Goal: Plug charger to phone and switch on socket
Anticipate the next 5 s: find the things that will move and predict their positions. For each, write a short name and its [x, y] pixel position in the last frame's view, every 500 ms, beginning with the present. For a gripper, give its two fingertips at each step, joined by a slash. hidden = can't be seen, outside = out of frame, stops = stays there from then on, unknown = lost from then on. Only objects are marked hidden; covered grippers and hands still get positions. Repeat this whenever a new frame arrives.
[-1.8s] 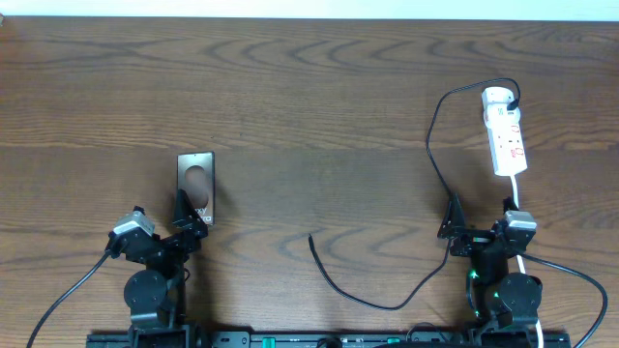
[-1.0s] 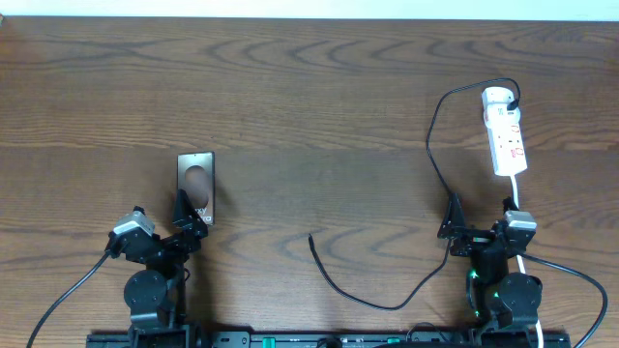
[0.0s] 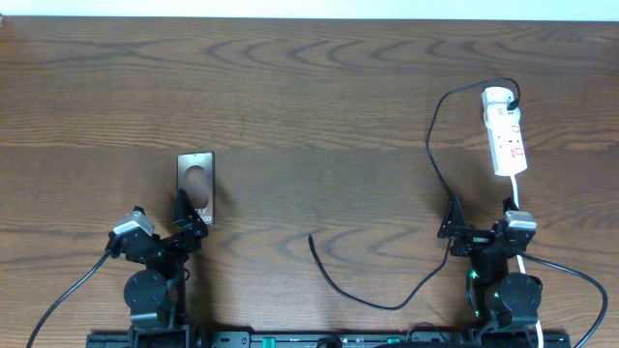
robot's left gripper: [144, 207]/[183, 193] [144, 207]/[183, 193] [144, 207]/[183, 193] [144, 207]/[183, 193] [144, 207]/[183, 193] [144, 207]/[183, 193] [144, 207]/[183, 193] [144, 207]/[183, 193] [132, 197]/[176, 183] [126, 124]/[174, 110] [141, 131]/[189, 119]

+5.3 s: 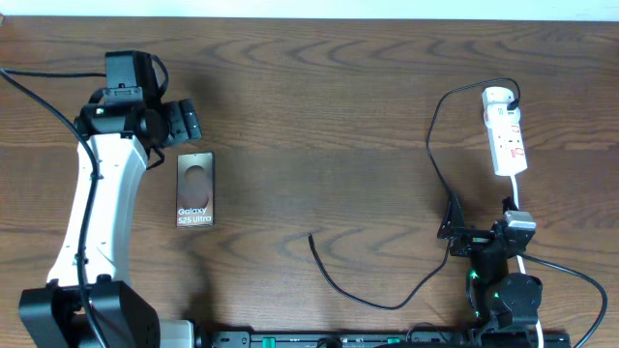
robot's left gripper: [142, 136]/[190, 124] [162, 161]/[207, 155] [166, 170]/[210, 165] [169, 176]/[213, 170] [171, 179]/[215, 175] [174, 181]/[217, 176] [179, 180]/[222, 178] [178, 179]/[221, 178] [178, 182]/[221, 183] [180, 193]/[222, 193] [180, 193]/[222, 193]

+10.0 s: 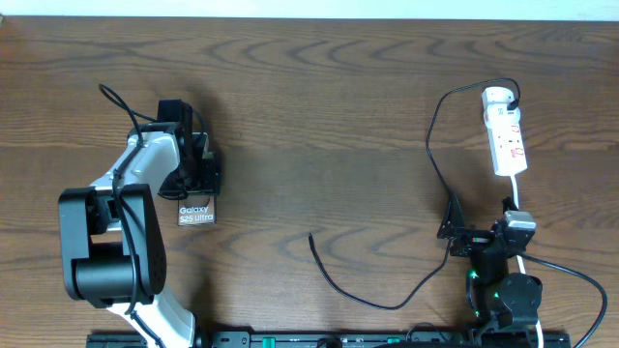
Galaxy smartphone: [196, 188] [215, 145] [242, 128] [250, 125] [250, 124] [249, 124] [245, 125] [239, 131] [235, 147] [249, 152] [254, 153]
robot's left gripper: [185, 191]/[216, 191] [201, 147]/[230, 141] [245, 140]/[256, 111] [251, 138]/[249, 100] [251, 138]/[249, 100] [251, 138]/[249, 100] [246, 139]/[246, 102] [237, 140]/[238, 104] [226, 160]/[234, 126] [245, 166]/[251, 131] [251, 167]/[256, 133]
robot's right gripper: [454, 194]/[504, 199] [454, 194]/[504, 199] [454, 194]/[504, 199] [454, 194]/[504, 199] [454, 194]/[504, 199] [453, 194]/[503, 198] [440, 183]/[491, 171] [362, 120]/[366, 112] [297, 154]/[299, 148] [266, 164]/[276, 158] [259, 156]/[268, 156]

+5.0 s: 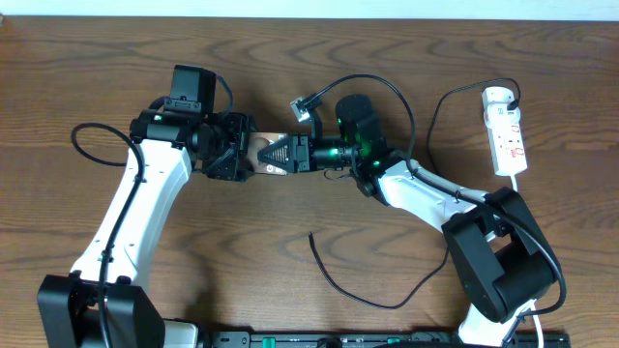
Galaxy smartphone: [254, 153] [262, 155] [261, 155] [264, 151] [289, 127] [332, 82] [312, 79] [288, 101] [281, 109] [277, 108] [276, 106]
robot's left gripper: [251, 167]/[255, 133] [260, 170]/[266, 135] [259, 170]/[265, 135] [257, 174]/[267, 129] [260, 154]/[278, 112] [266, 110]/[285, 78] [273, 105]/[278, 81] [271, 102]/[275, 78] [267, 99]/[270, 79] [264, 94]/[265, 82] [263, 93]/[263, 87]
robot's right gripper: [260, 156]/[268, 156] [260, 154]/[267, 155] [264, 154]/[265, 154] [265, 154]/[265, 154] [303, 128]/[303, 128] [345, 80]/[345, 80] [336, 73]/[336, 74] [292, 106]/[292, 106] [286, 111]/[286, 111] stops

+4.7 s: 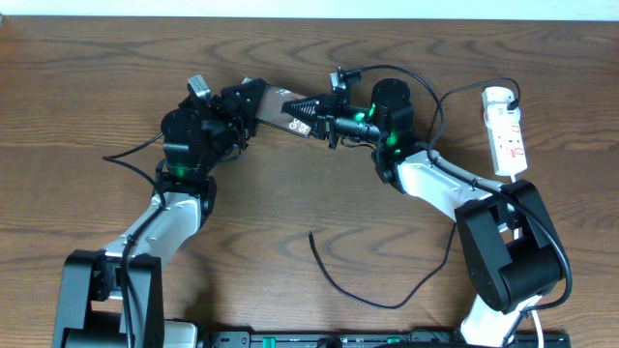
Galaxy smartphone: [277, 107] [276, 105] [276, 105] [274, 106] [260, 105] [236, 102] [241, 107] [242, 109] [242, 109] [243, 111] [211, 119]
robot's left gripper: [263, 94]/[263, 82] [262, 91]/[262, 88] [261, 90]/[261, 88] [261, 89]/[261, 88] [258, 89]/[258, 87] [223, 84]/[222, 83] [228, 84]/[228, 83] [230, 86]/[229, 85] [230, 86]/[229, 85] [232, 88]/[232, 87] [198, 95]/[198, 94]
robot's right gripper: [285, 110]/[285, 110] [284, 108]/[284, 109] [284, 108]/[284, 109] [281, 108]/[282, 115] [275, 100]/[283, 127] [302, 93]/[310, 112] [333, 96]/[341, 113] [352, 127]/[378, 149] [367, 134]/[404, 149] [372, 146]/[412, 154] [342, 163]/[384, 162]

